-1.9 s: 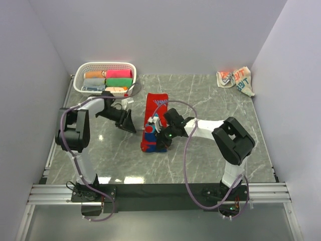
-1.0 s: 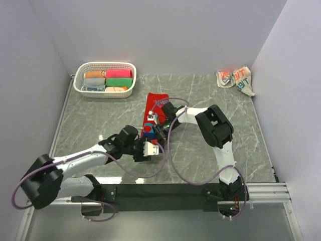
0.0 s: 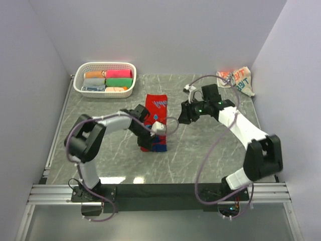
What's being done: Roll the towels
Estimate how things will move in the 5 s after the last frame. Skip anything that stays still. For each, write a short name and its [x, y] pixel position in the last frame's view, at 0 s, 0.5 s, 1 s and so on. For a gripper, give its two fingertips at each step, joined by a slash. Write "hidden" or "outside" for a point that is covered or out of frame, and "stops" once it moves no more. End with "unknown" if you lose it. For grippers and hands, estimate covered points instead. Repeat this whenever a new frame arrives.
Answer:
robot's left gripper: [151, 150]/[151, 150] [151, 148]/[152, 148] [151, 148]/[152, 148] [145, 144]/[147, 143] [126, 131]/[129, 134] [145, 142]/[145, 152] [148, 148]/[148, 149] [148, 146]/[149, 147] [148, 146]/[148, 147] [147, 146]/[148, 146] [130, 128]/[132, 129]
robot's right gripper: [177, 122]/[181, 119] [164, 144]/[167, 138] [154, 151]/[156, 144] [154, 147]/[154, 147] [155, 150]/[155, 150] [152, 150]/[152, 150] [156, 145]/[157, 145] [179, 120]/[181, 119] [157, 142]/[159, 135] [152, 146]/[152, 145] [154, 148]/[154, 148]

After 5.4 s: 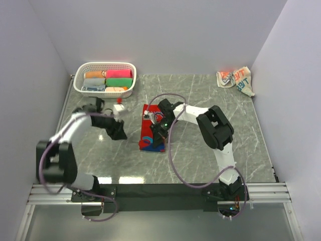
robot's left gripper: [123, 130]/[127, 137] [145, 137]/[146, 149] [147, 146]/[147, 148] [147, 145]/[147, 147] [146, 144]/[147, 145] [145, 145]/[146, 145] [135, 133]/[137, 134] [123, 128]/[127, 137] [143, 140]/[144, 151] [146, 145]/[146, 149] [147, 146]/[147, 149]
robot's right gripper: [153, 147]/[153, 147] [152, 147]/[152, 147] [154, 144]/[155, 144] [181, 113]/[184, 111] [166, 135]/[168, 131] [154, 148]/[155, 143] [152, 149]/[152, 149] [151, 149]/[151, 149] [152, 148]/[152, 148] [152, 147]/[152, 147] [179, 112]/[183, 109]

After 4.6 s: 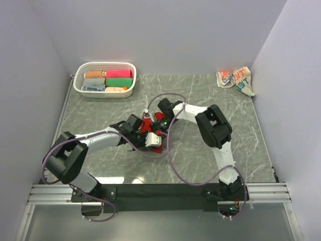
red and blue towel: [151, 133] [151, 132] [149, 134] [147, 135] [146, 135] [146, 139] [145, 139] [145, 139] [145, 138] stops
robot's left gripper: [147, 146]/[146, 148] [147, 146]/[147, 148] [145, 148]/[145, 148] [143, 150]/[143, 150] [141, 148]/[142, 148] [120, 122]/[122, 124] [130, 140]/[132, 152] [141, 146]/[141, 151] [141, 148]/[141, 148] [142, 145]/[142, 145] [142, 144]/[142, 144]
robot's right gripper: [153, 146]/[153, 146] [181, 110]/[184, 108] [170, 134]/[174, 128] [151, 153]/[152, 145] [149, 149]/[149, 149] [151, 151]/[151, 151] [149, 150]/[149, 150] [149, 149]/[149, 149] [162, 125]/[165, 124] [175, 122]/[177, 121] [154, 142]/[157, 134]

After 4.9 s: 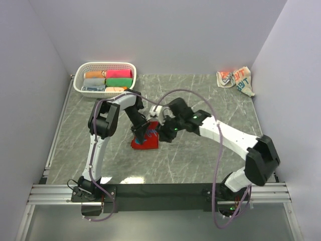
red and blue towel: [146, 136] [146, 136] [146, 136] [146, 136] [147, 137] [148, 138] [149, 138] [149, 137] [148, 136] [148, 137] [150, 147]
robot's left gripper: [142, 144]/[142, 144] [142, 144]/[143, 144] [140, 139]/[142, 139] [117, 117]/[119, 118] [132, 134]/[135, 144] [142, 141]/[142, 147] [143, 144]/[143, 146] [144, 142]/[144, 143] [143, 142]/[144, 142] [143, 141]/[144, 142] [121, 124]/[125, 128]
robot's right gripper: [159, 140]/[162, 133] [146, 149]/[147, 142] [148, 144]/[148, 144] [148, 145]/[148, 145] [147, 144]/[147, 144] [148, 146]/[148, 146] [159, 131]/[162, 130] [176, 121]/[177, 120] [151, 144]/[154, 131] [150, 141]/[150, 141] [154, 152]/[154, 152]

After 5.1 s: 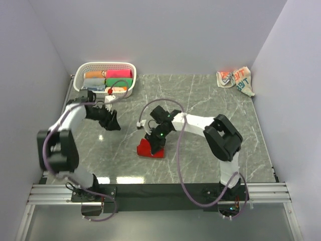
red and blue towel: [151, 149] [150, 148] [149, 148] [149, 148] [149, 145] [148, 144] [147, 145] [143, 144] [143, 143] [143, 142] [142, 139]
robot's left gripper: [117, 124]/[121, 129] [137, 142]/[138, 154] [145, 146]/[145, 154] [145, 148]/[145, 152] [145, 145]/[146, 147] [145, 145]/[145, 146] [143, 145]/[144, 146] [122, 127]/[126, 129] [130, 136]/[132, 149] [143, 137]/[142, 148] [147, 136]/[147, 142]
robot's right gripper: [153, 152]/[153, 152] [151, 151]/[151, 150] [150, 151]/[151, 150] [161, 129]/[164, 128] [178, 124]/[179, 123] [155, 144]/[157, 138] [152, 145]/[152, 144] [149, 146]/[149, 146] [149, 144]/[149, 144] [150, 141]/[150, 141] [151, 139]/[151, 139]

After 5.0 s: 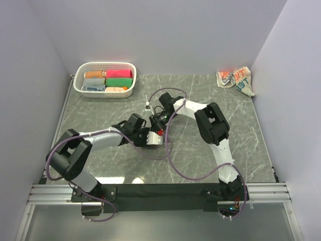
red and blue towel: [142, 139] [140, 137] [125, 105] [103, 69] [91, 58] [89, 64] [91, 65] [92, 66] stops
robot's left gripper: [147, 136]/[146, 143] [143, 136]/[143, 141] [125, 107]/[128, 110] [101, 66]/[105, 69] [91, 56]/[94, 60] [88, 62]/[91, 66] [91, 65]/[94, 69] [92, 65]/[96, 72] [91, 64]/[97, 74] [89, 64]/[95, 74] [86, 61]/[91, 71]
robot's right gripper: [151, 139]/[151, 139] [159, 127]/[164, 125] [176, 111]/[183, 109] [178, 115]/[184, 114] [178, 116]/[184, 115] [178, 119]/[185, 119] stops

